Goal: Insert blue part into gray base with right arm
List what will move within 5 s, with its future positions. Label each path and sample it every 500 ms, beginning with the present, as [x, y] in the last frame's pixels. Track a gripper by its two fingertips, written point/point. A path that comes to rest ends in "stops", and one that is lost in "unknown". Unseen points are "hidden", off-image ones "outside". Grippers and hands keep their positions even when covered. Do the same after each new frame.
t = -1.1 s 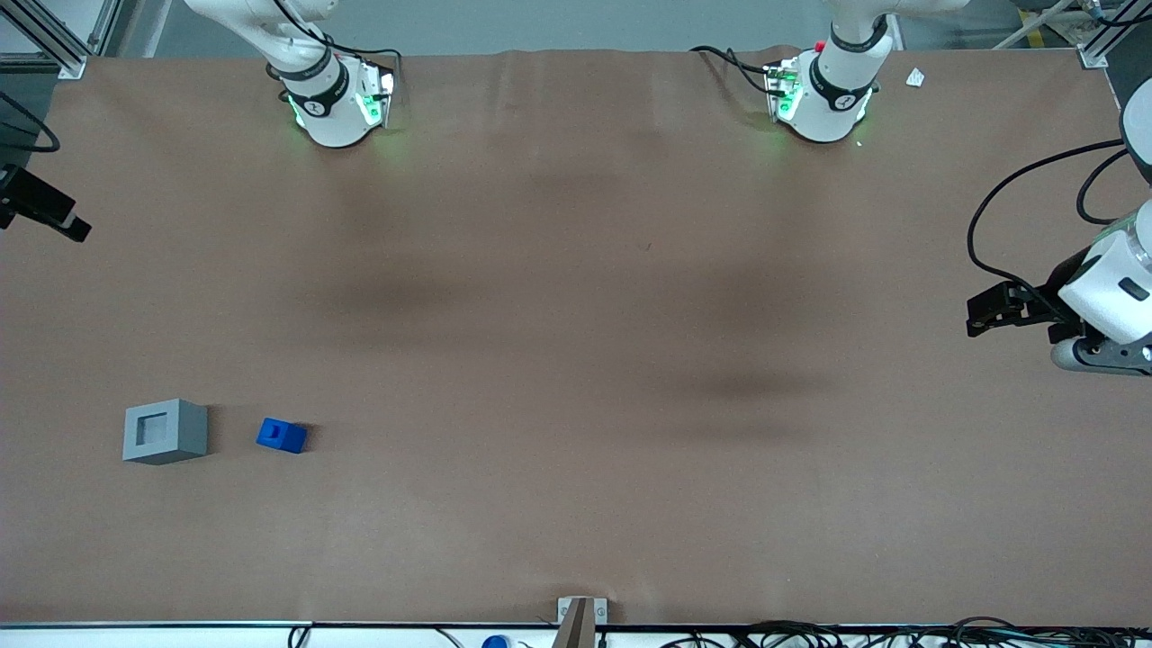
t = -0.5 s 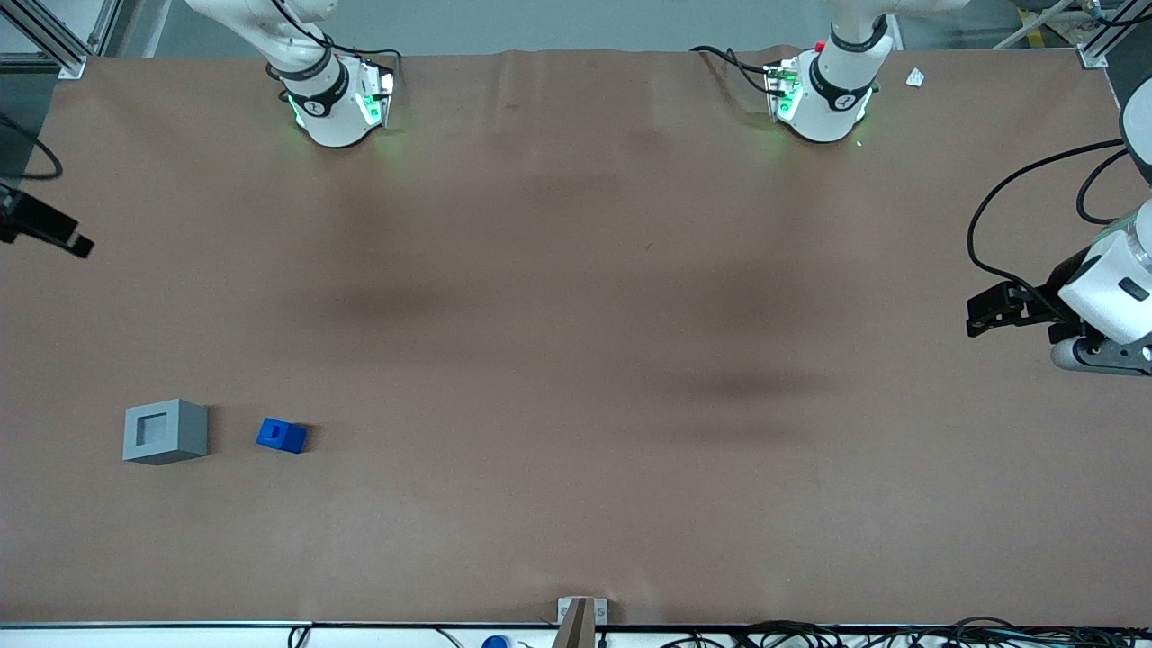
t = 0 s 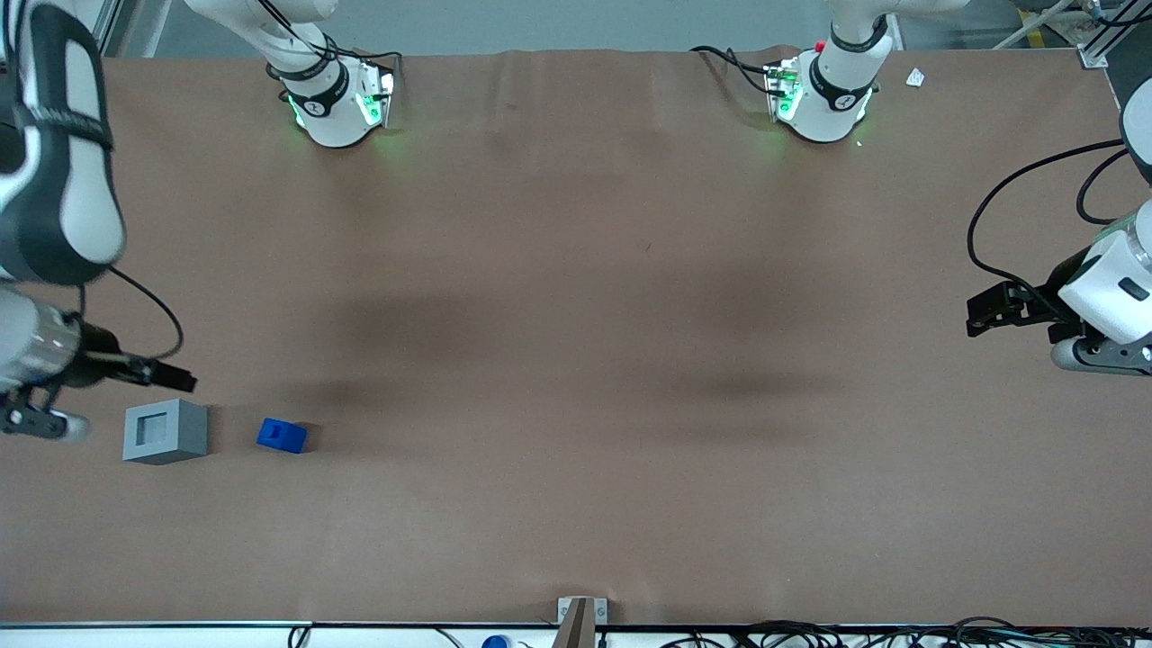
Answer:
blue block part: [281, 436] [281, 436] [281, 436] [281, 433] [250, 425] [186, 423] [152, 423] [141, 419] stops
gripper: [137, 373]/[192, 385] [229, 428]/[277, 437] [242, 439]/[288, 449] [264, 440]/[289, 445] [249, 429]/[275, 431] [148, 436]/[177, 430] [132, 434]/[161, 427] stops

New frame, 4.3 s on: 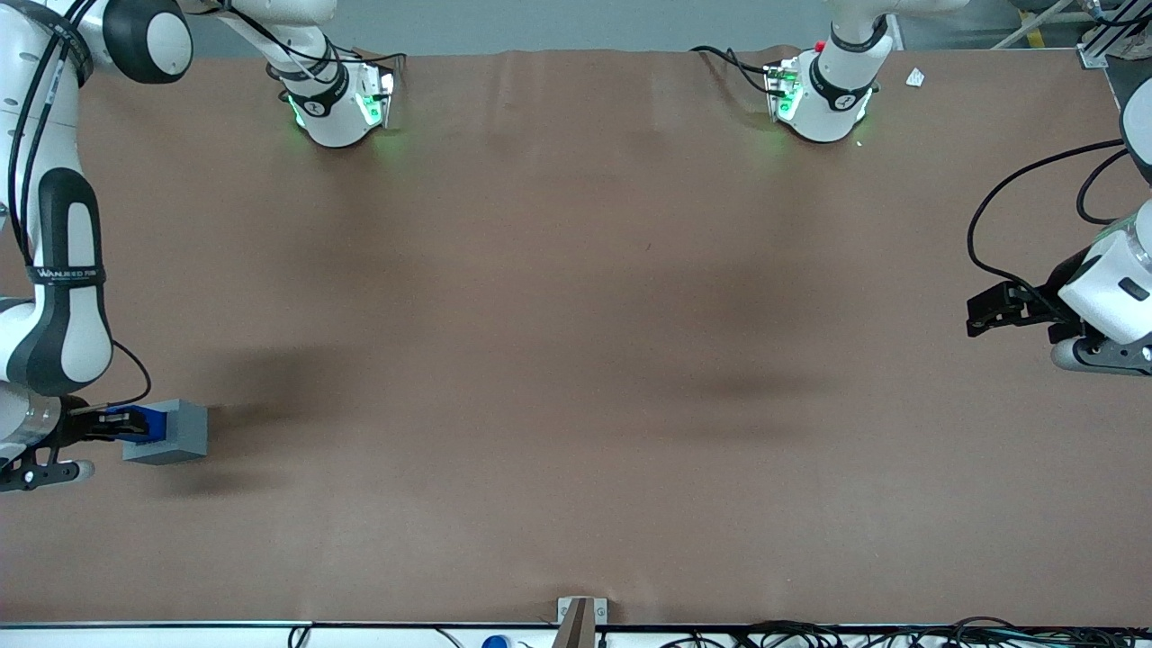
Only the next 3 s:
gripper: [119, 435]/[148, 430] [127, 436]/[155, 432] [128, 437]/[158, 433] [117, 441]/[168, 434] [94, 385]/[151, 385] [69, 308]/[134, 313] unknown

